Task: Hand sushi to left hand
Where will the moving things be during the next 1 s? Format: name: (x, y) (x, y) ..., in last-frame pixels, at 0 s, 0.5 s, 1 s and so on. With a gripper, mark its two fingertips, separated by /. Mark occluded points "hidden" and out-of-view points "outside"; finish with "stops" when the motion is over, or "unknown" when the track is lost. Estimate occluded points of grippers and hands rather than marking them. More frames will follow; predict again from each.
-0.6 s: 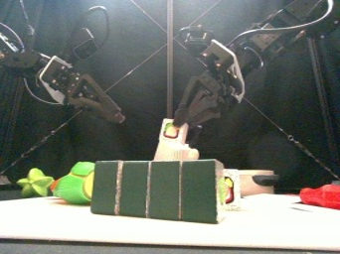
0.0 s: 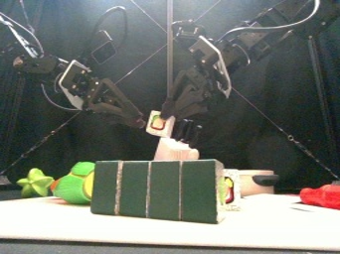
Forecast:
left gripper: (144, 124)/(140, 126) (160, 128)/(151, 131) (161, 129)/(156, 131)

